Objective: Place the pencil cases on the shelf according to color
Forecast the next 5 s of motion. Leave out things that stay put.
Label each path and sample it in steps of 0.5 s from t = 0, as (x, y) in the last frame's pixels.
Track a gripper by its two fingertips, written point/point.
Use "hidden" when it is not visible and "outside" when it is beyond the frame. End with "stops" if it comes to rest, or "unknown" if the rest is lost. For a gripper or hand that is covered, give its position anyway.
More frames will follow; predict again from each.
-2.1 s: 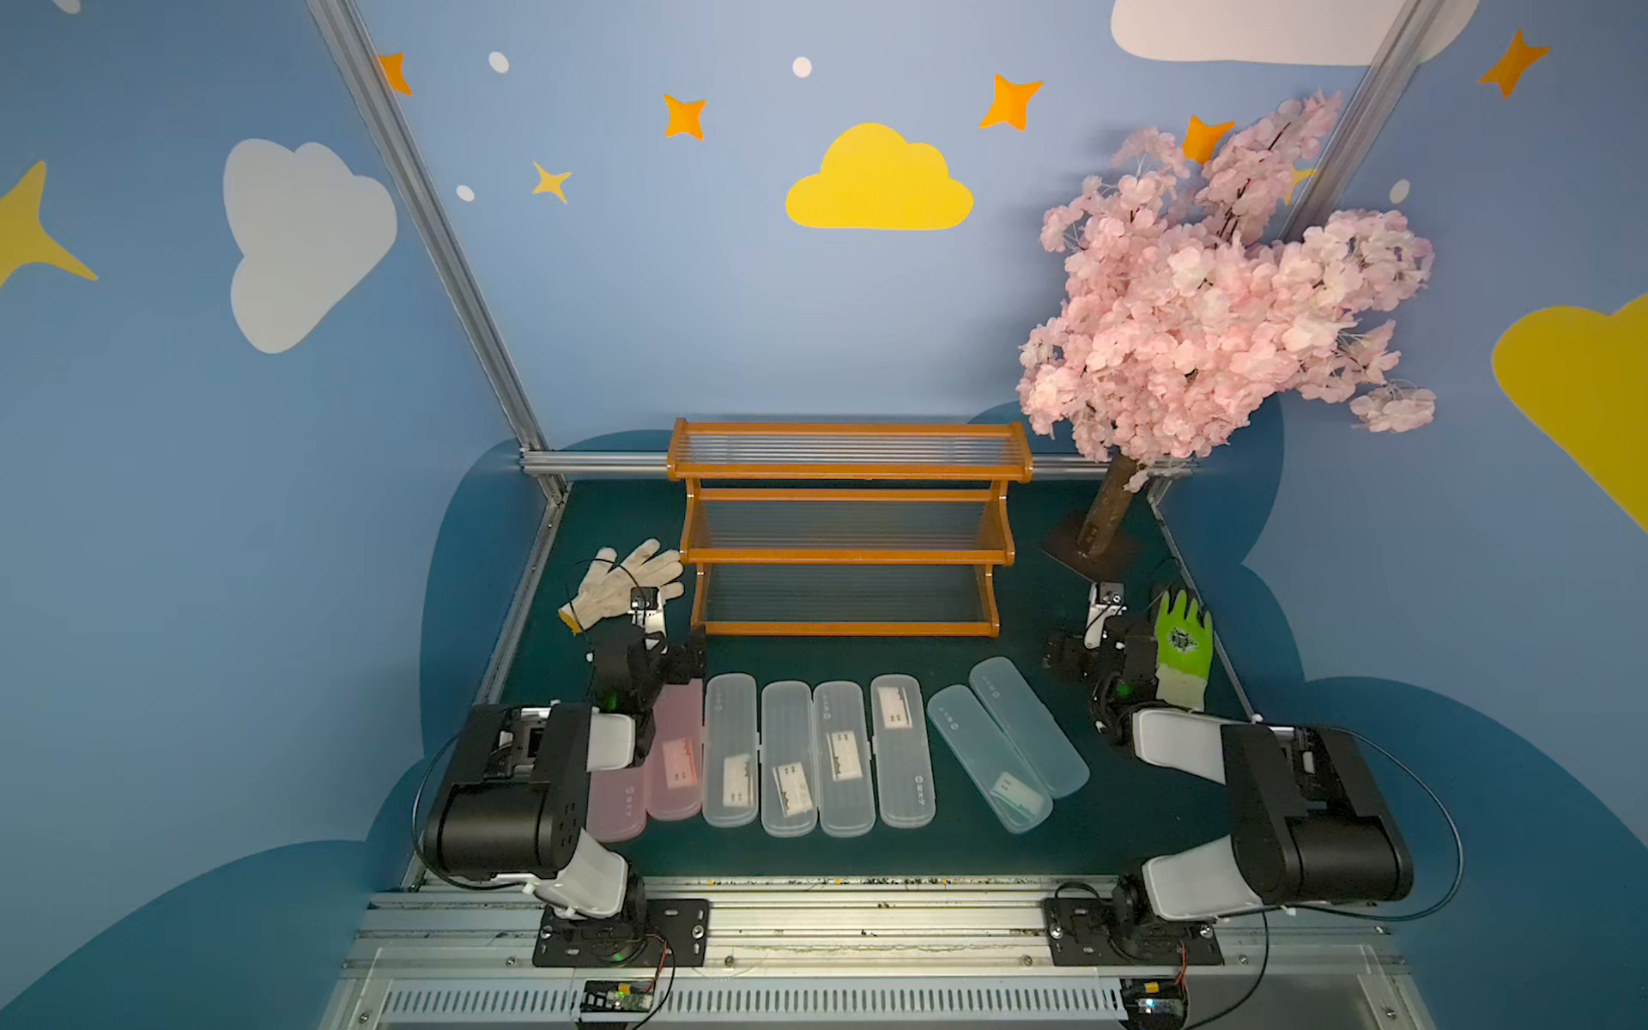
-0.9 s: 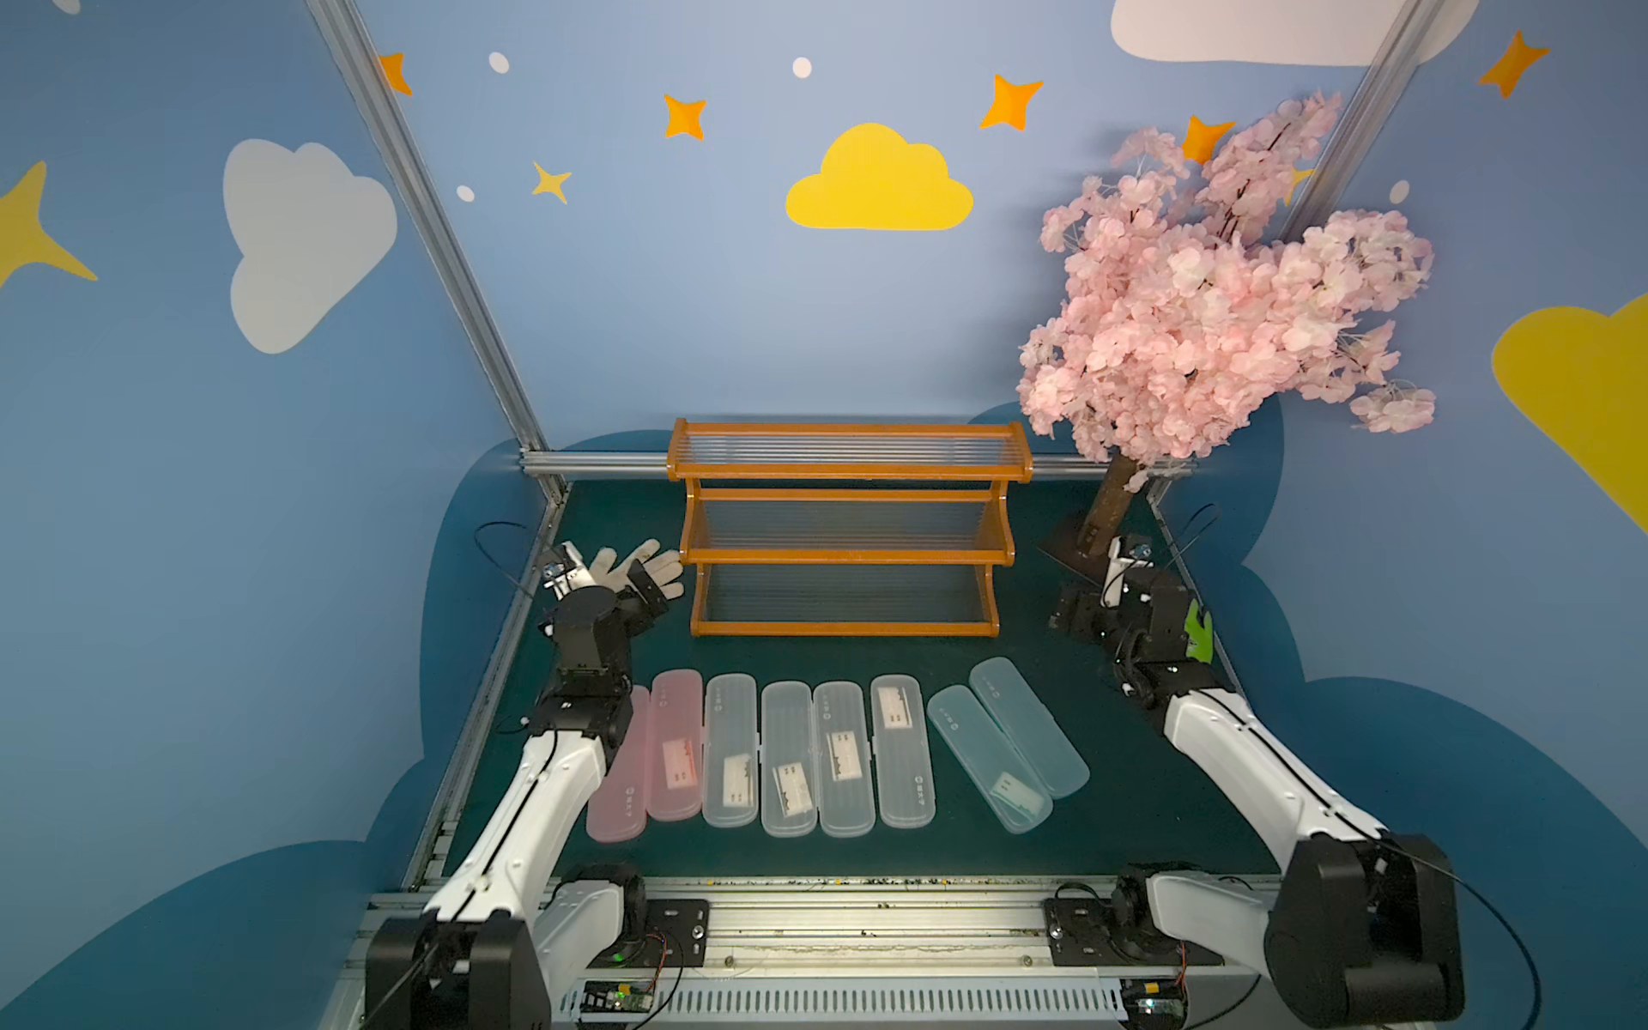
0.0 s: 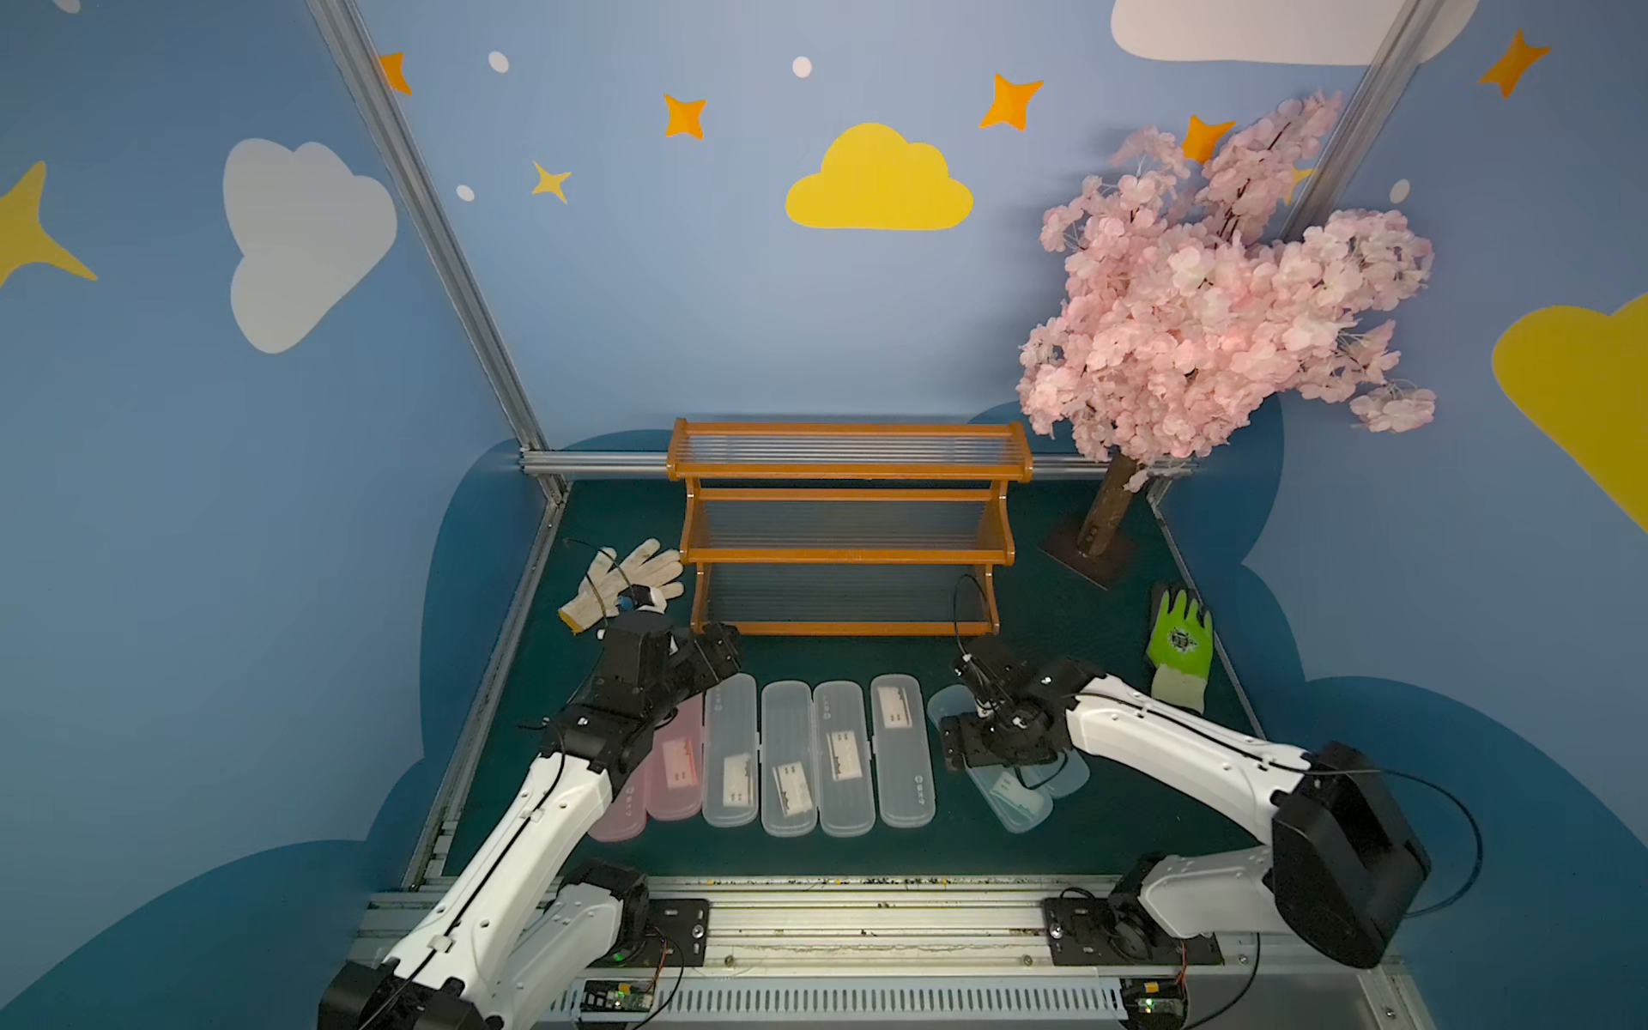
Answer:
blue pencil case with label: (991, 757) (991, 757) (991, 753) (991, 752) (991, 752) (979, 752) (973, 752) (971, 749) (984, 713) (1009, 592) (958, 476)
robot's left gripper: (679, 658)/(734, 632) (701, 656)/(757, 634) (714, 650)/(770, 630) (720, 646)/(777, 628) (720, 647)/(777, 630) (719, 648)/(777, 631) (719, 650)/(777, 633) (716, 645)/(774, 628) (717, 623)/(776, 606) (729, 572)/(790, 556) (740, 552)/(802, 537)
robot's right gripper: (951, 753)/(1013, 747) (945, 729)/(1007, 718) (945, 701)/(1002, 699) (951, 701)/(1011, 698) (973, 765)/(1037, 768) (958, 790)/(1024, 790) (958, 801)/(1022, 800) (961, 801)/(1012, 801) (972, 778)/(1026, 775) (989, 673)/(1046, 670) (945, 555)/(998, 552)

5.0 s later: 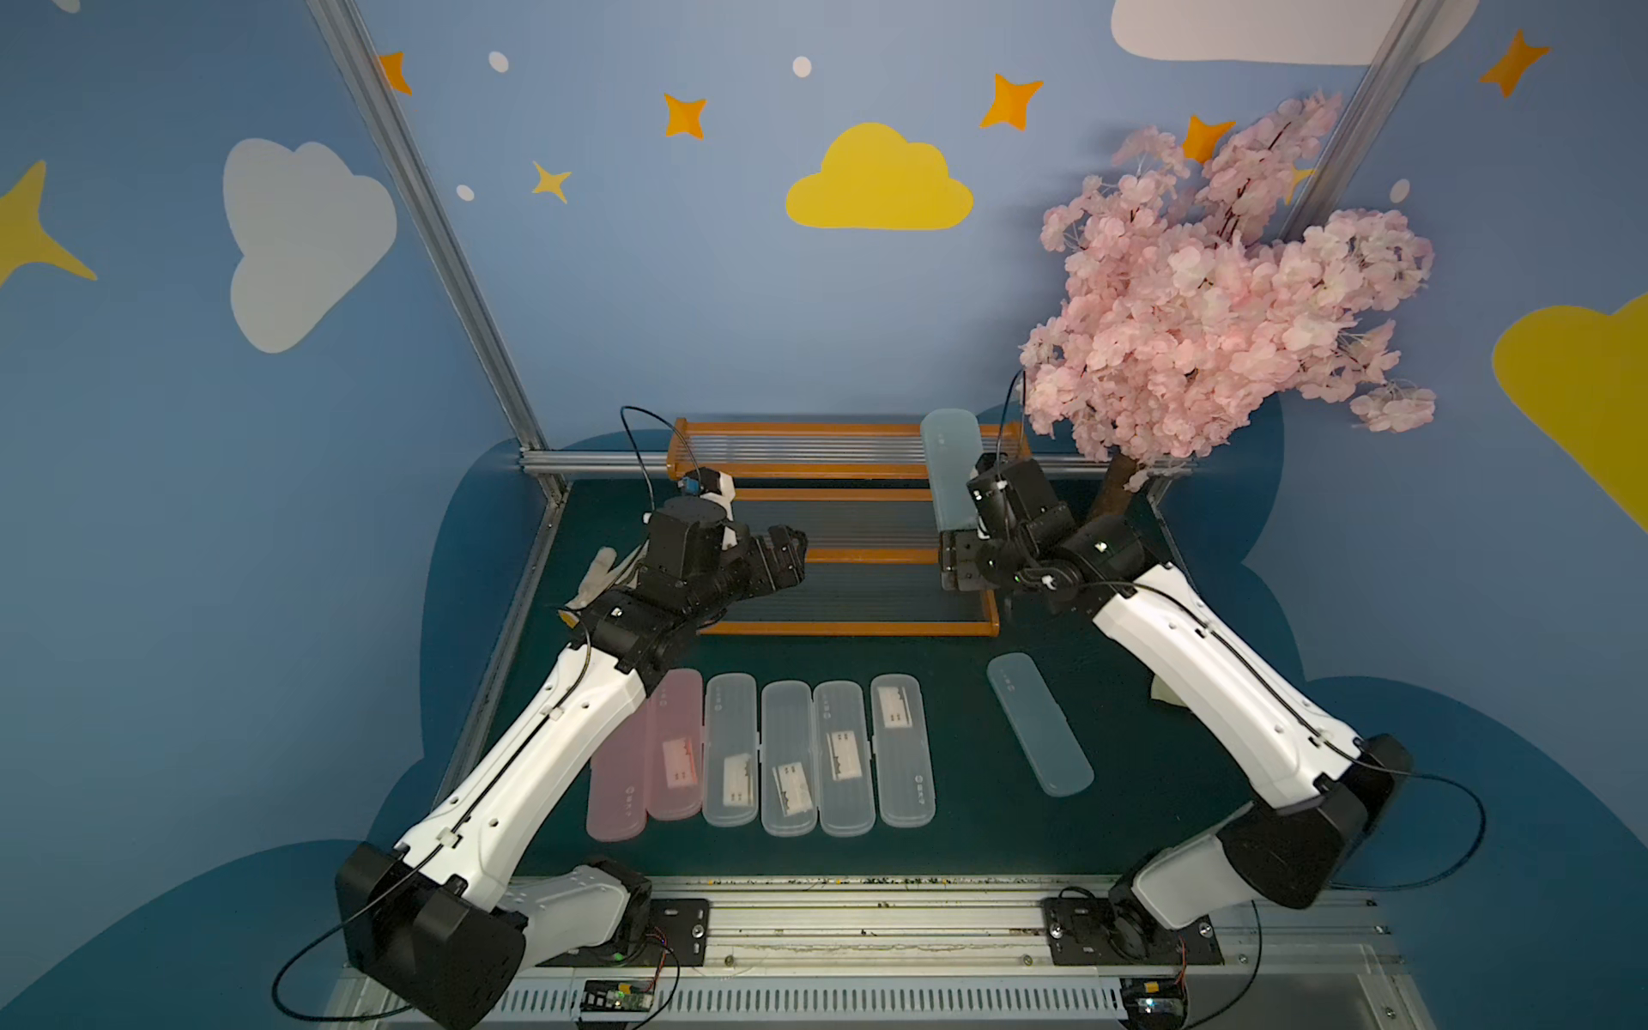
plain blue pencil case: (1038, 724) (1038, 724) (1038, 724) (1038, 724) (1038, 724) (1038, 724) (1038, 724) (1038, 724) (1036, 724) (1018, 725) (1003, 726)
robot's left gripper: (740, 552)/(802, 537) (741, 553)/(802, 539) (740, 557)/(802, 542) (740, 557)/(802, 543) (721, 562)/(784, 546) (713, 617)/(775, 602) (724, 647)/(783, 631) (741, 661)/(798, 644) stops
robot's right gripper: (945, 555)/(998, 552) (932, 503)/(983, 502) (937, 492)/(991, 493) (936, 480)/(998, 484) (953, 493)/(1021, 493) (1009, 680)/(1079, 679) (1016, 729)/(1085, 735) (1022, 725)/(1089, 738) (1015, 729)/(1077, 743) (991, 742)/(1051, 751) (977, 764)/(1040, 768)

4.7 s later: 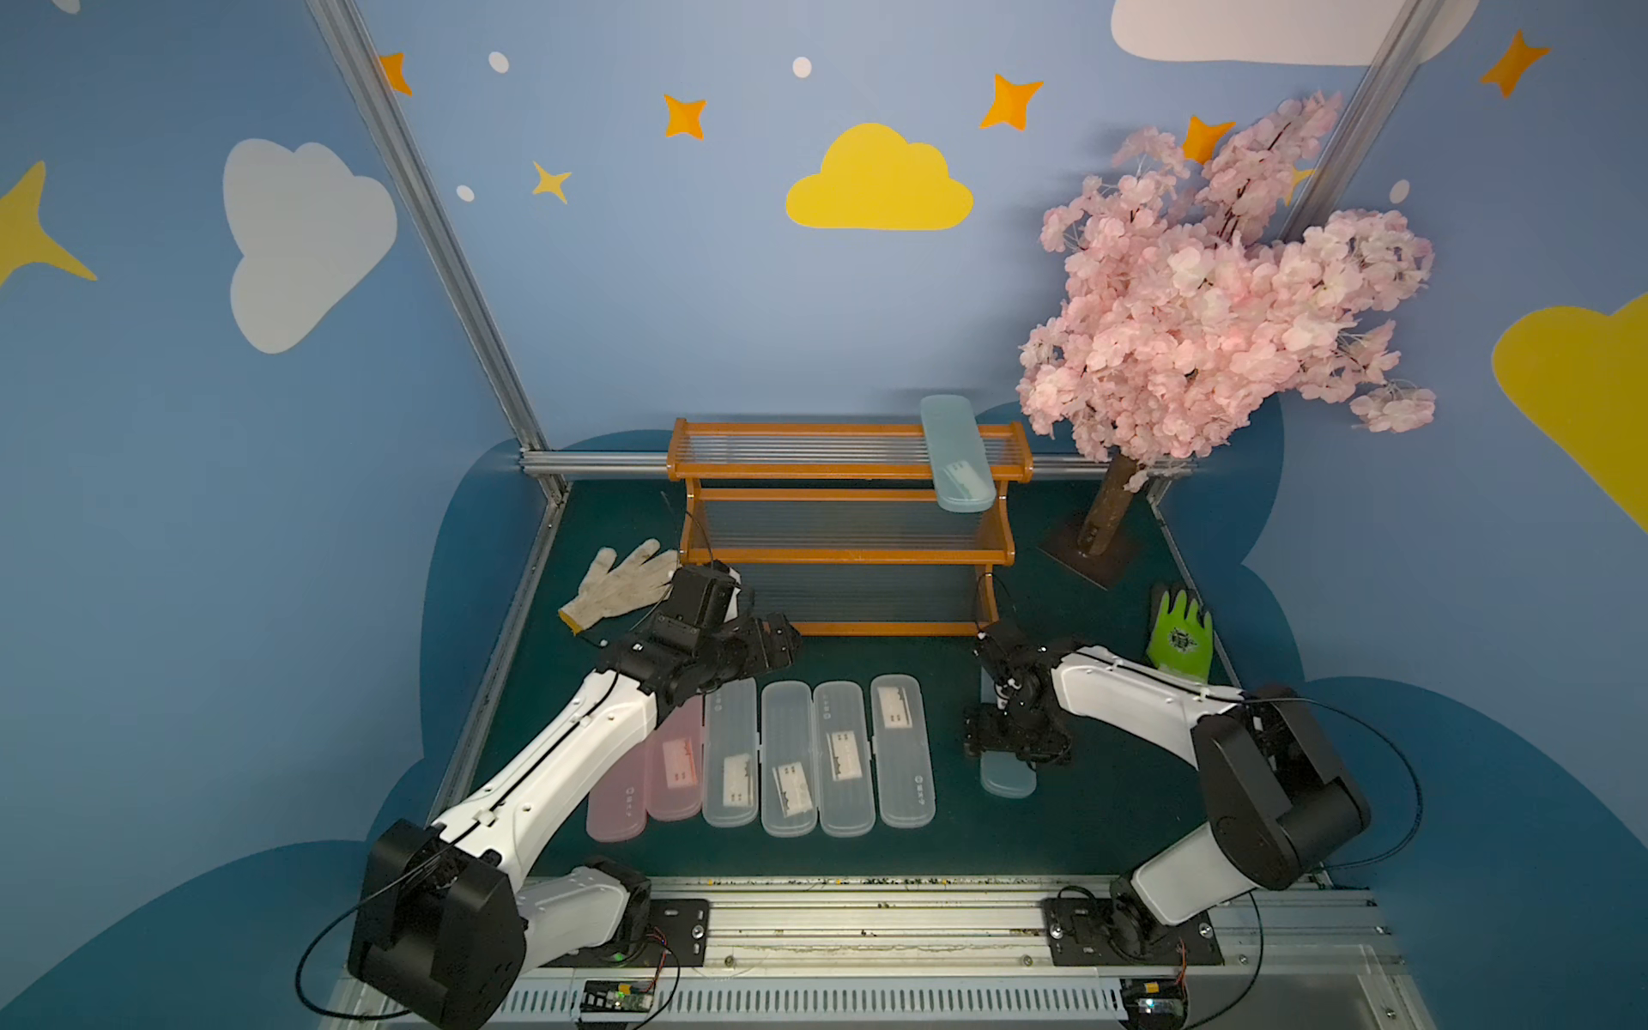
plain blue pencil case: (1004, 726) (1002, 726) (1002, 726) (1002, 712) (944, 645) (906, 553) (888, 452) stops
robot's left gripper: (742, 655)/(799, 638) (739, 653)/(797, 636) (736, 653)/(794, 636) (728, 650)/(787, 633) (702, 609)/(767, 594) (706, 595)/(771, 581) (718, 580)/(780, 565) (732, 582)/(790, 566) (734, 581)/(791, 565) (694, 587)/(753, 569) (682, 630)/(740, 608)
robot's right gripper: (975, 752)/(1035, 757) (975, 772)/(1039, 777) (977, 775)/(1027, 780) (986, 781)/(1039, 780) (931, 732)/(985, 721) (891, 647)/(945, 636) (854, 522)/(905, 519) (854, 491)/(907, 494) (852, 488)/(907, 492) (857, 484)/(920, 482) (886, 663)/(948, 642)

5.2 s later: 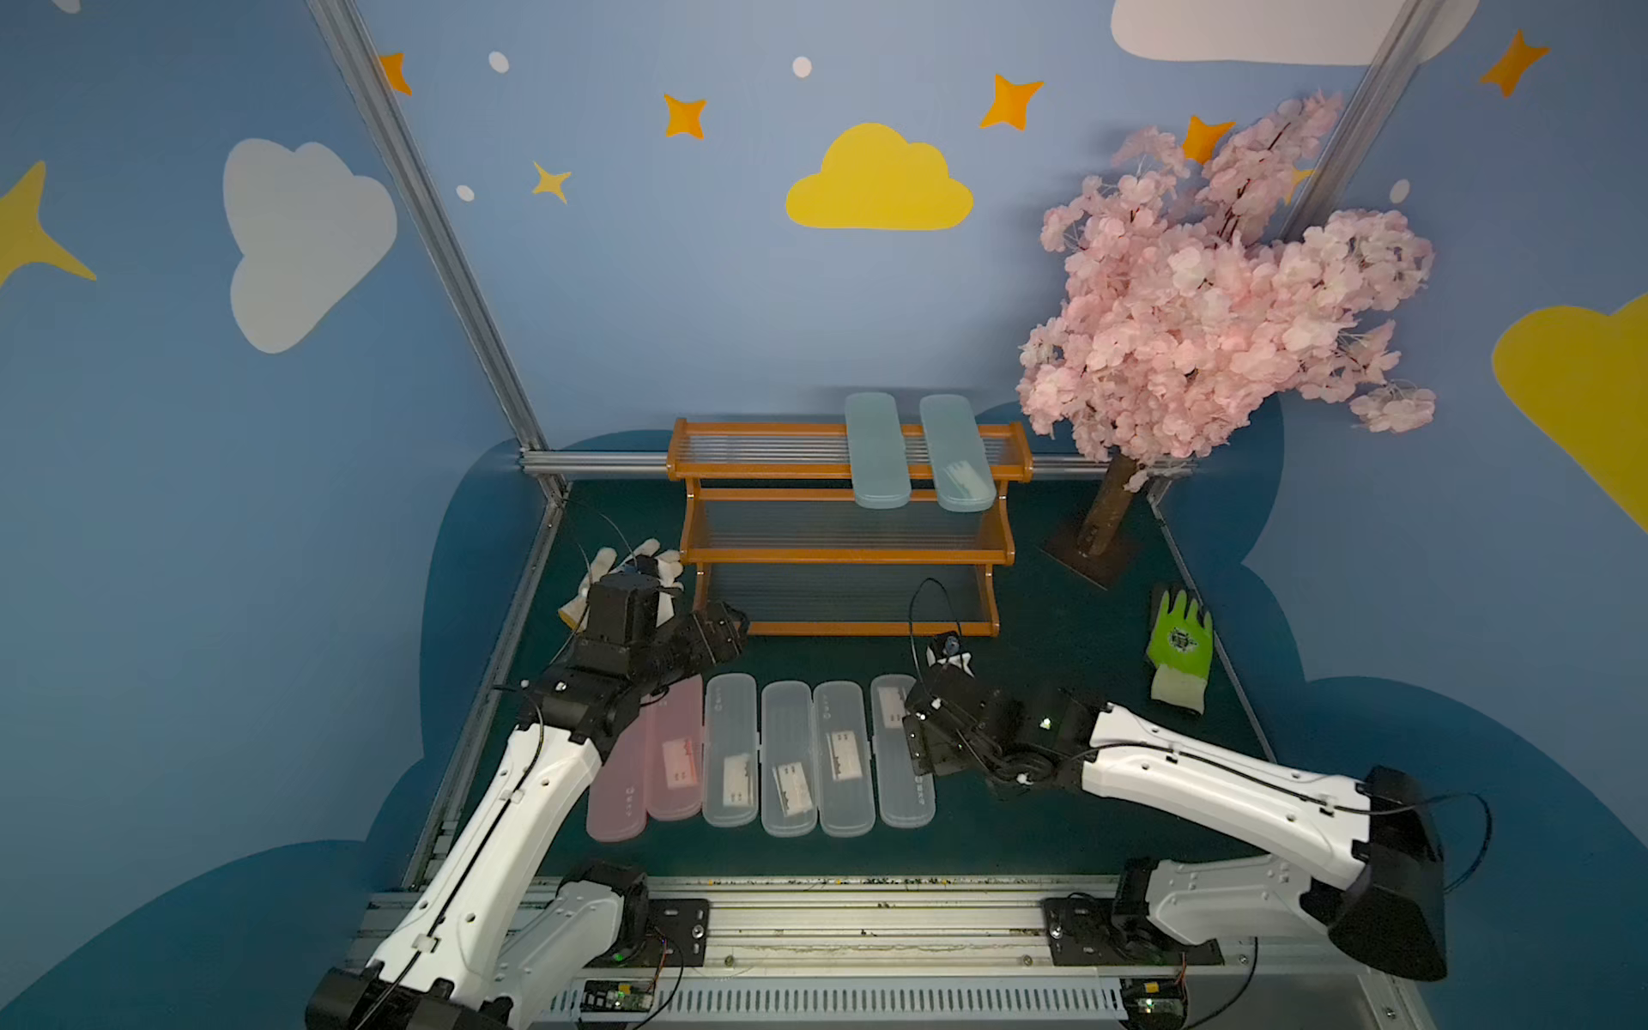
clear pencil case: (901, 749) (902, 749) (906, 749) (909, 749) (894, 716) (866, 650) (800, 583) (782, 545) (776, 537) stops
robot's left gripper: (688, 643)/(745, 619) (696, 645)/(754, 624) (695, 647)/(754, 626) (699, 648)/(757, 628) (694, 644)/(753, 623) (650, 609)/(712, 583) (639, 614)/(700, 587) (658, 611)/(716, 587) (668, 608)/(724, 585) stops
robot's right gripper: (912, 730)/(974, 714) (877, 780)/(938, 766) (887, 793)/(948, 781) (897, 807)/(956, 798) (915, 809)/(965, 799) (866, 722)/(919, 713) (787, 656)/(837, 646) (766, 603)/(814, 600) (759, 579)/(805, 582) (746, 561)/(798, 568) (764, 565)/(817, 566)

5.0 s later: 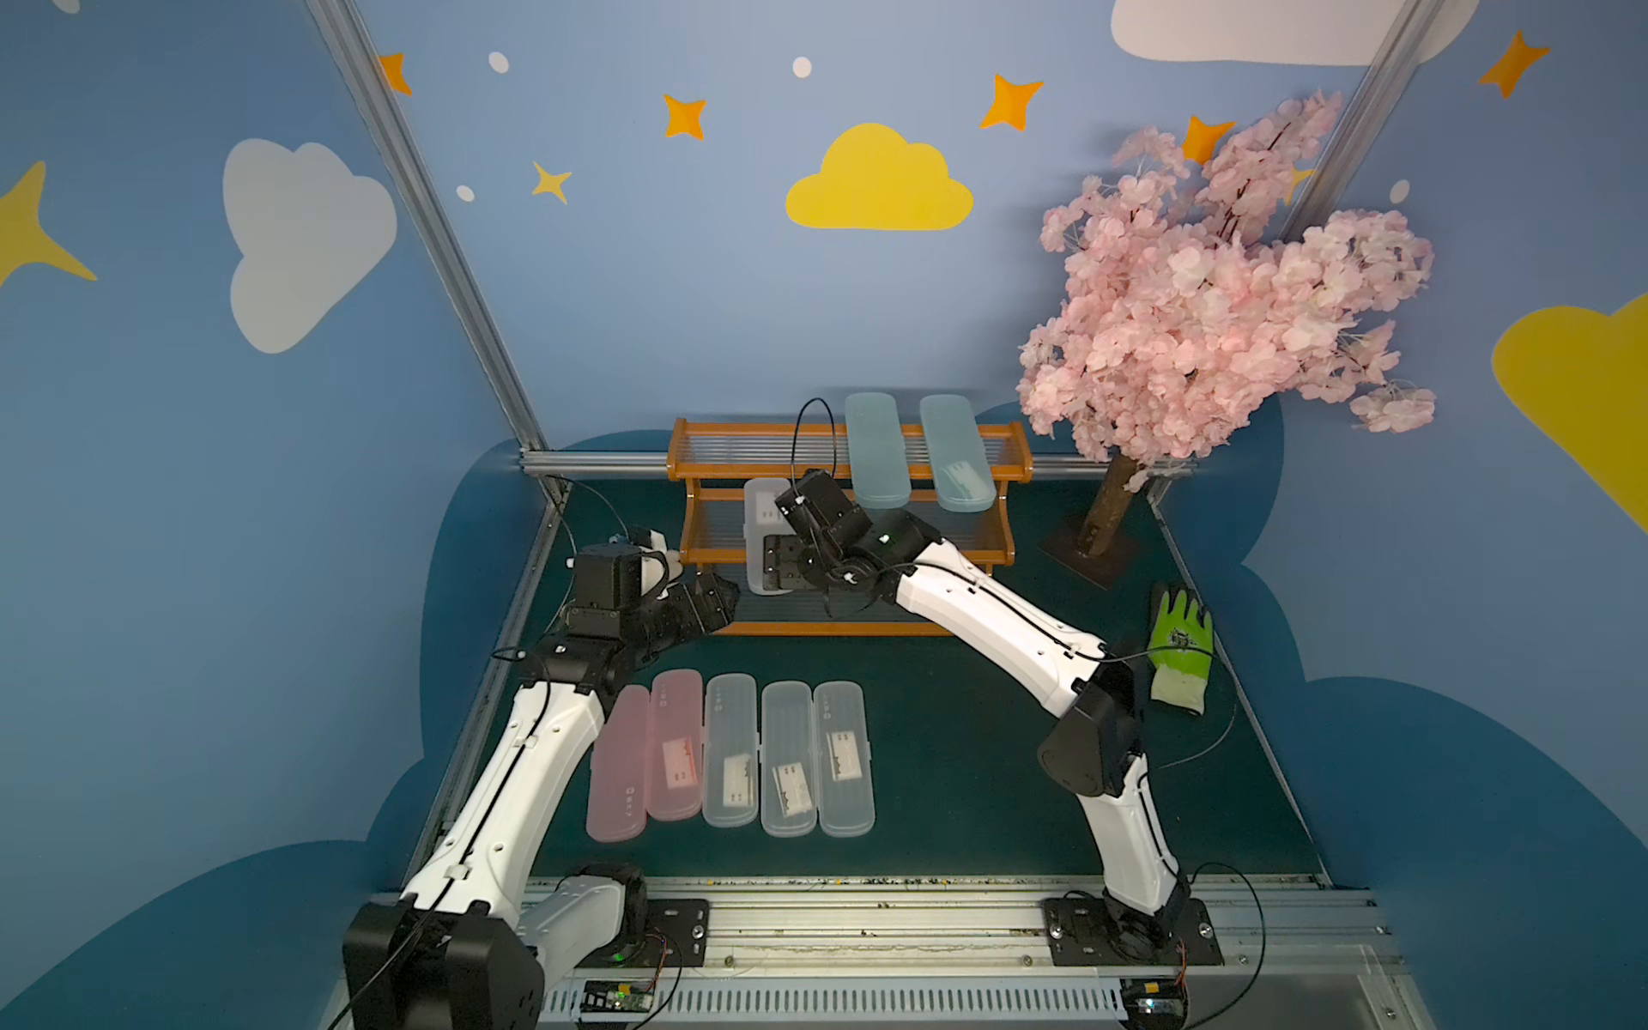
clear pencil case: (842, 757) (842, 757) (842, 757) (842, 757) (842, 757) (842, 757) (846, 757) (863, 752) (873, 749) (876, 741) (882, 682)
robot's left gripper: (682, 611)/(735, 589) (681, 612)/(735, 591) (680, 613)/(735, 592) (685, 613)/(740, 595) (670, 632)/(730, 617) (676, 646)/(734, 629) (675, 646)/(733, 629) (675, 646)/(733, 629) (675, 646)/(733, 629) (680, 646)/(737, 628) (679, 600)/(738, 583)
robot's right gripper: (764, 564)/(817, 565) (778, 613)/(801, 609) (757, 606)/(779, 602) (753, 628)/(796, 617) (807, 722)/(857, 707) (827, 769)/(878, 753) (822, 777)/(873, 761) (876, 789)/(938, 770) (877, 806)/(935, 779) (879, 811)/(920, 792) (875, 753)/(923, 736)

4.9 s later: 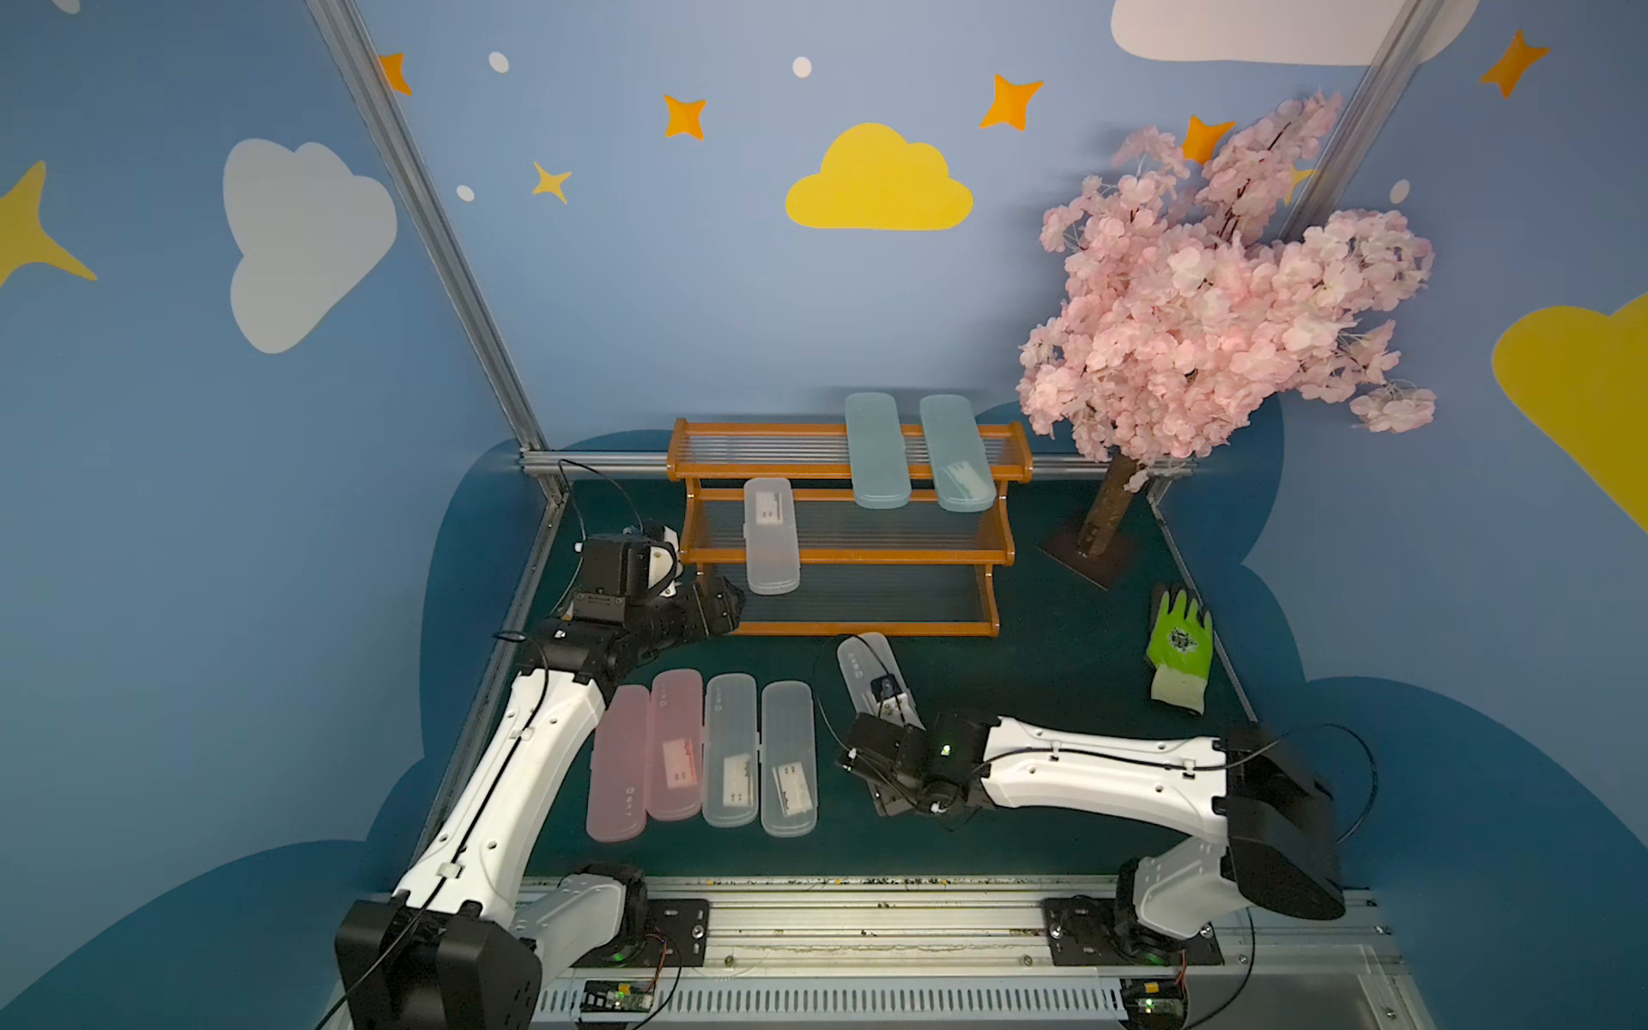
clear pencil case: (886, 706) (868, 590) (831, 553) (818, 538) stops
clear pencil case: (788, 757) (788, 757) (788, 757) (788, 757) (788, 757) (788, 757) (788, 757) (788, 757) (810, 753) (829, 752) (840, 752)
robot's left gripper: (683, 614)/(741, 597) (671, 596)/(729, 578) (678, 597)/(735, 580) (683, 597)/(739, 581) (687, 602)/(742, 585) (688, 605)/(743, 588) (669, 651)/(728, 625) (661, 663)/(720, 635) (679, 671)/(738, 646) (677, 665)/(737, 641) (667, 660)/(729, 637)
robot's right gripper: (883, 775)/(930, 757) (853, 666)/(904, 655) (814, 614)/(861, 606) (804, 582)/(849, 577) (789, 571)/(846, 567) (780, 600)/(845, 589) (794, 706)/(859, 688) (767, 788)/(828, 768) (782, 785)/(842, 767) (850, 803)/(909, 777) (846, 815)/(900, 784)

